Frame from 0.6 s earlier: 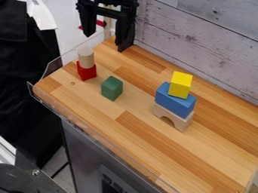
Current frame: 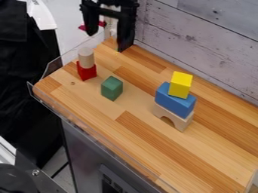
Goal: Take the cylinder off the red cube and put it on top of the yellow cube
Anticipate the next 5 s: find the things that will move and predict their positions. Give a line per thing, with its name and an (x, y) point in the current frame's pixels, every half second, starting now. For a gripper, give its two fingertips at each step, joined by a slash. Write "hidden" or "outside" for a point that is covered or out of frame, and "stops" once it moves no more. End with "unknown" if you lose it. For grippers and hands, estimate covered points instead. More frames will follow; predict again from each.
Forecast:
natural wooden cylinder: (86, 58) (86, 58) (86, 58) (86, 58) (86, 58) (84, 50) (81, 15) (119, 23) (152, 40) (170, 56) (176, 66)
black robot gripper: (92, 34)/(123, 42) (81, 36)/(110, 45) (70, 39)/(97, 47) (70, 47)/(95, 54) (71, 55)/(92, 61) (72, 52)/(90, 56) (68, 18)/(89, 23) (104, 26)/(126, 32) (136, 42)/(160, 50) (154, 57)/(177, 66) (161, 66)/(184, 76)

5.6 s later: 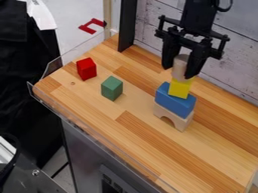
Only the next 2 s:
black robot gripper: (167, 67)/(190, 77) (168, 69)/(191, 80) (163, 67)/(197, 81) (142, 39)/(179, 49) (98, 30)/(131, 39)

